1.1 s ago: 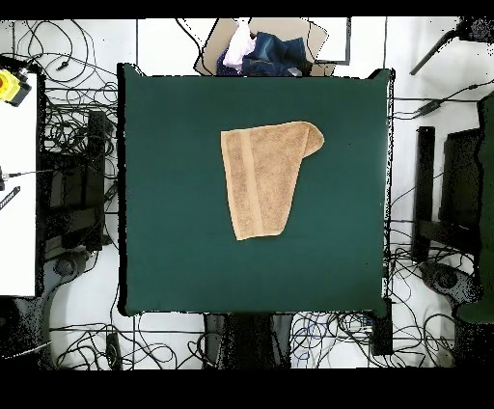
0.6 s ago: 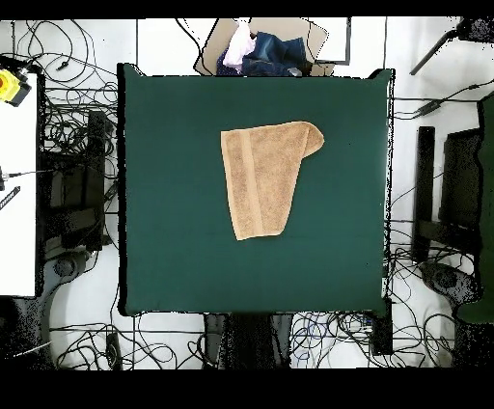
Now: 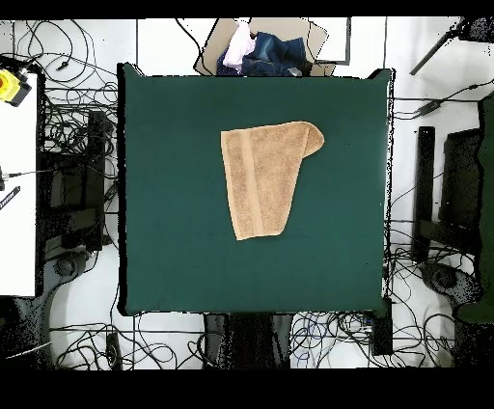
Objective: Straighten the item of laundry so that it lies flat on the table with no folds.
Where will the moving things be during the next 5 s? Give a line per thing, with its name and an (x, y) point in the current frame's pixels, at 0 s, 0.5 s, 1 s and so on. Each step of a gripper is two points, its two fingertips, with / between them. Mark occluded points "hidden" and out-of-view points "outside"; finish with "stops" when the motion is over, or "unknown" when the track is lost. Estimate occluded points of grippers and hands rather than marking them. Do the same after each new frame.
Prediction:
gripper: outside (476, 311)/(491, 306) (424, 323)/(439, 319) (380, 329)/(395, 326) (339, 326)/(354, 324) (293, 322)/(307, 321) (268, 331)/(281, 330) (277, 307)/(291, 309) (312, 279)/(327, 284) (308, 302)/(321, 307) (292, 325)/(304, 328)

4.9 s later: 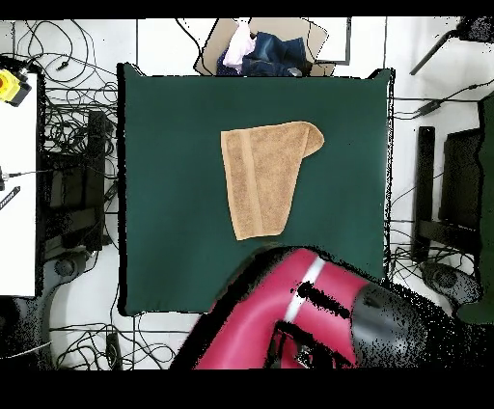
gripper: (294, 322)/(306, 326) (287, 326)/(299, 328) (287, 323)/(299, 325) (286, 321)/(298, 323) (287, 324)/(298, 325) (288, 320)/(299, 321) (299, 322)/(309, 322) (300, 322)/(310, 322) (293, 329)/(305, 328) (286, 344)/(299, 343) (286, 350)/(299, 350)

